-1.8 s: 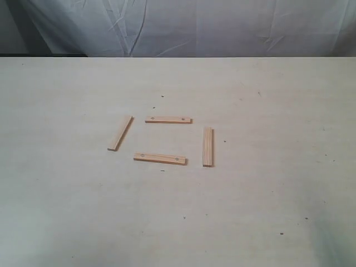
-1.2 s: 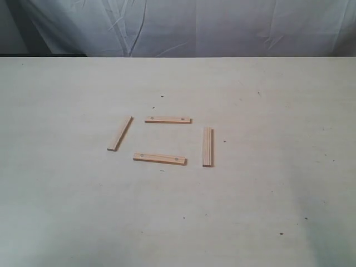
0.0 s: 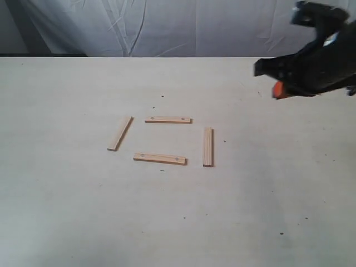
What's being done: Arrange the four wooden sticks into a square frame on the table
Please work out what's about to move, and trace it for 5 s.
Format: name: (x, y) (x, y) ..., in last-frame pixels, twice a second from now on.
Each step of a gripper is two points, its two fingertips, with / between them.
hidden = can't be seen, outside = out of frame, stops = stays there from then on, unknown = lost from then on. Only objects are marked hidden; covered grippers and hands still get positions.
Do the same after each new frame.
plain wooden stick: (208, 146) (208, 146) (208, 146) (191, 139) (180, 134) (185, 131) (193, 130) (200, 128) stops
wooden stick with two dots: (168, 120) (168, 120) (168, 120) (168, 120) (168, 121) (170, 124) (177, 123) (184, 121) stops
robot's left gripper: outside outside outside outside outside outside outside outside outside outside (117, 114)/(131, 116)
robot's right gripper: (278, 94)/(278, 94) (200, 129)/(216, 126) (199, 147)/(219, 146) (180, 128)/(190, 129) (174, 133)/(184, 134) (177, 129)/(187, 129) (194, 127)/(204, 126) (192, 127)/(210, 128) (193, 129)/(211, 128) (207, 119)/(225, 118) (203, 118)/(222, 117)

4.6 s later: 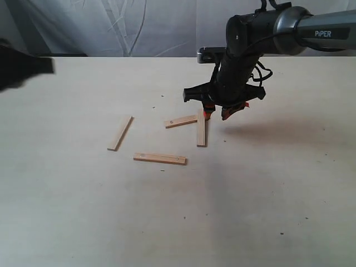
plain wooden stick: (201, 128) (201, 128) (201, 128) (201, 128) (201, 128) (196, 121) (188, 113) stops
wooden stick with two dots: (186, 120) (186, 120) (186, 120) (186, 120) (186, 120) (181, 114) (175, 104) (174, 102) (172, 103) stops
plain wooden stick: (120, 133) (120, 133) (120, 133) (119, 130) (123, 118) (129, 112) (143, 108) (151, 114) stops
robot's left gripper: (45, 72)/(45, 72) (116, 119)/(135, 122) (112, 134)/(130, 140) (119, 132)/(128, 135) (122, 116)/(131, 118) (127, 111)/(136, 112) (148, 110)/(156, 110) (150, 114)/(159, 115) stops
robot's right gripper: (205, 118)/(224, 117) (203, 121)/(221, 120) (200, 128)/(218, 126) (195, 127)/(213, 126) (191, 130)/(209, 130) (187, 120)/(196, 122) (182, 110)/(190, 113) stops

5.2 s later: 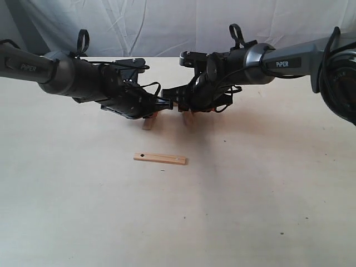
wooden stick with two dots: (160, 159) (160, 159) (160, 159) (160, 159) (160, 157) (164, 144) (171, 116) (171, 112) (169, 120) stops
robot's left gripper: (151, 114)/(160, 114) (149, 115)/(162, 115) (135, 104)/(147, 104) (100, 152)/(101, 153) (101, 148)/(101, 148) (103, 140)/(103, 140) (123, 114)/(124, 114) (131, 122)/(131, 122) (131, 122)/(131, 122) (131, 122)/(131, 122) (140, 124)/(140, 124)
robot's right gripper: (178, 111)/(192, 111) (177, 110)/(192, 111) (192, 99)/(207, 101) (180, 152)/(194, 144) (161, 165)/(171, 151) (165, 128)/(167, 118) (181, 121)/(180, 111) (177, 118)/(178, 108) (178, 127)/(178, 118) (176, 126)/(177, 117) (173, 125)/(174, 116)

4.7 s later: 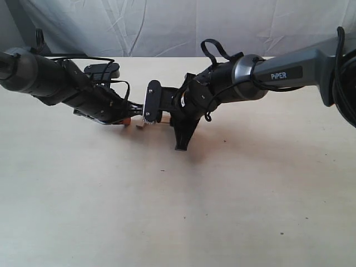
robot's left gripper: (132, 122)/(132, 122) (147, 126)/(147, 126) (136, 123)/(137, 123) (133, 115)/(133, 115) (97, 120)/(98, 120) (7, 91)/(7, 91) outside outside outside outside outside
robot's right gripper: (175, 126)/(176, 117) (173, 125)/(174, 116) (171, 130)/(175, 112) (172, 107)/(182, 91) (258, 130)/(258, 130) (325, 134)/(325, 134) outside outside outside stops

